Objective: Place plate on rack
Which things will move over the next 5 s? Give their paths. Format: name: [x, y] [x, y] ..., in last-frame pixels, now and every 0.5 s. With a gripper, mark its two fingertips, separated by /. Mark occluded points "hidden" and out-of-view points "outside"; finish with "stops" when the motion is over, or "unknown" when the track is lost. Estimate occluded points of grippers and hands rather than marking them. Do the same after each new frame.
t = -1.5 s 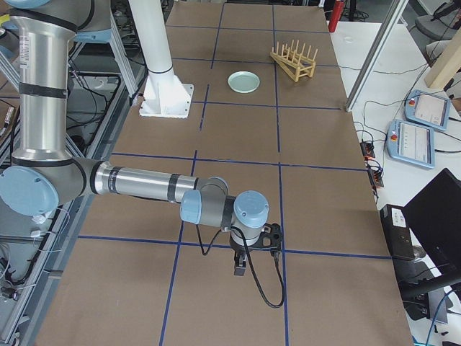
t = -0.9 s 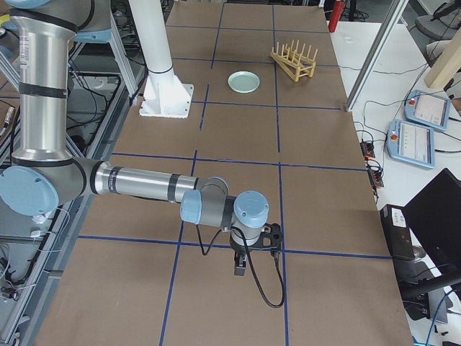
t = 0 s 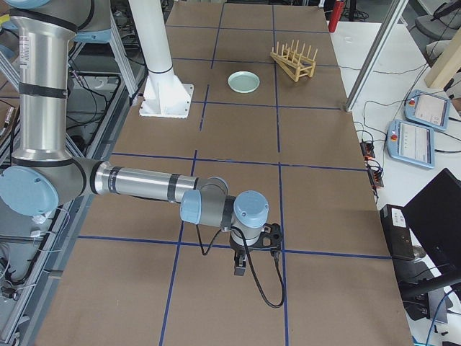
pale green plate: [243, 82] [243, 82] [243, 82] [243, 82] [243, 82] [243, 82] [243, 82] [243, 82] [243, 82] [245, 77] [257, 61]
robot's left gripper: [271, 0]/[272, 5] [270, 20]/[271, 25] [264, 40]/[266, 46] [254, 63]/[255, 71] [245, 79]/[246, 89] [245, 84]/[246, 94] [244, 87]/[245, 96] [242, 90]/[242, 97] [242, 93]/[242, 96] [242, 90]/[242, 90] [257, 67]/[257, 68]

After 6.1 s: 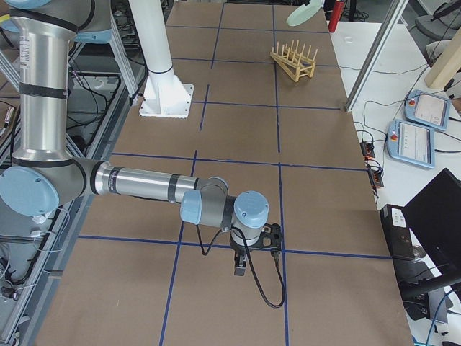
pale green plate: [304, 13] [313, 14] [316, 17] [315, 23] [313, 28] [311, 34] [309, 40] [306, 47] [305, 50] stops
robot's left gripper: [306, 9]/[307, 9] [317, 5]/[317, 5] [316, 4]/[316, 4] [316, 10]/[317, 10] [314, 20]/[314, 20] [311, 26]/[311, 26] [309, 33]/[309, 32] [308, 38]/[308, 38] [305, 41]/[310, 36] [307, 37]/[312, 32] [305, 23]/[308, 25]

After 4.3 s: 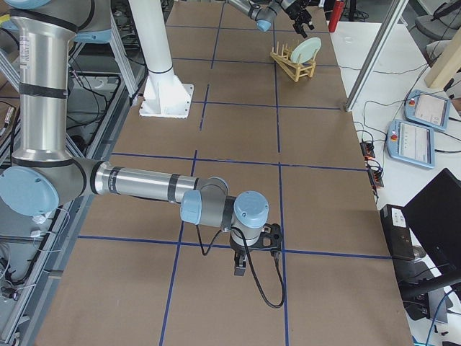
robot's left gripper: [305, 40]/[311, 34] [307, 28]/[312, 28] [295, 17]/[297, 21] [282, 7]/[283, 15] outside/[270, 6] outside/[257, 3] stops

